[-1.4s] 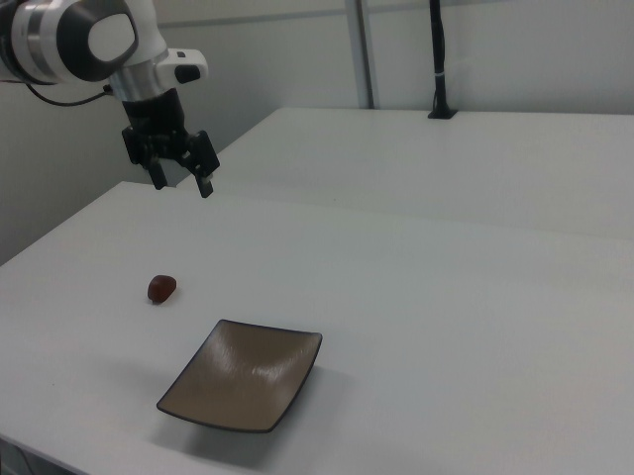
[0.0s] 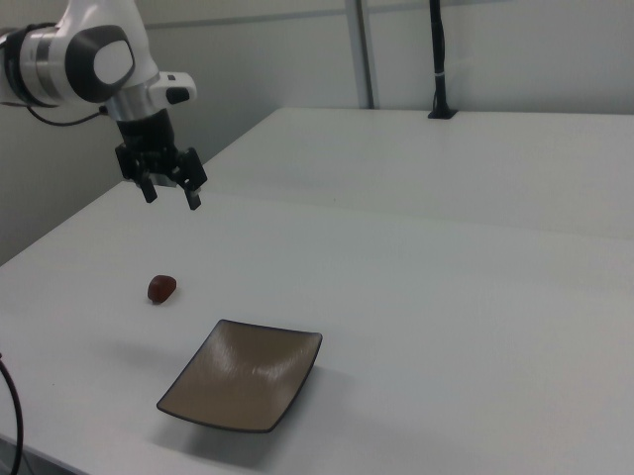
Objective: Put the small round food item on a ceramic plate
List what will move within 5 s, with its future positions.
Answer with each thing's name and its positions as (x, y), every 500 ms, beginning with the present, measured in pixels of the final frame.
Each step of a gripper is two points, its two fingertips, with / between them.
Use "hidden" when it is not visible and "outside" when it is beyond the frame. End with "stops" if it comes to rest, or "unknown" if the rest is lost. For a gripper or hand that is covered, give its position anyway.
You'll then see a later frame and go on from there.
small dark red round food item: (161, 289) (161, 289) (161, 289) (161, 289) (161, 289) (161, 289) (162, 289) (163, 288) (167, 253) (170, 231) (170, 222)
gripper: (195, 208)/(155, 201) (190, 221)/(154, 215) (185, 230)/(152, 223) (173, 254)/(143, 249) (172, 273)/(142, 267) (177, 288)/(146, 282) (173, 293)/(157, 290) (168, 291)/(161, 290) (173, 259)/(164, 258) (171, 226)/(160, 223) (174, 216)/(161, 214)

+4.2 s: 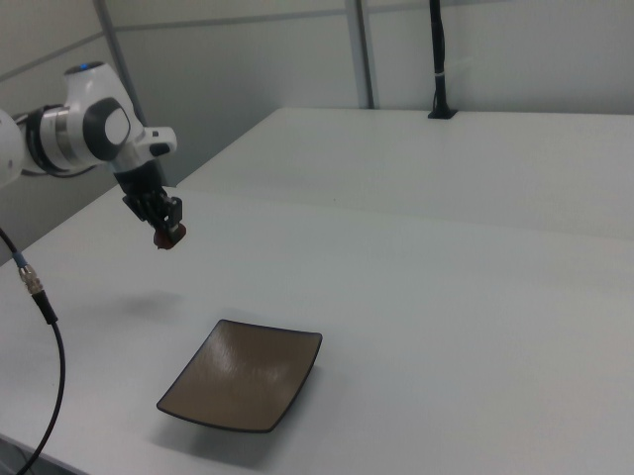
small dark red round food item: (169, 236) (170, 226) (171, 221) (189, 273) (206, 326) (219, 347) (232, 366) (239, 376) stops
gripper: (176, 239)/(166, 237) (173, 215)/(161, 213) (181, 226)/(167, 224) (193, 280)/(178, 278) (215, 333)/(201, 331) (246, 359)/(232, 356) (250, 374)/(236, 371) (264, 369)/(225, 360) (256, 288)/(211, 280) (227, 213)/(183, 207) (219, 191)/(175, 182)

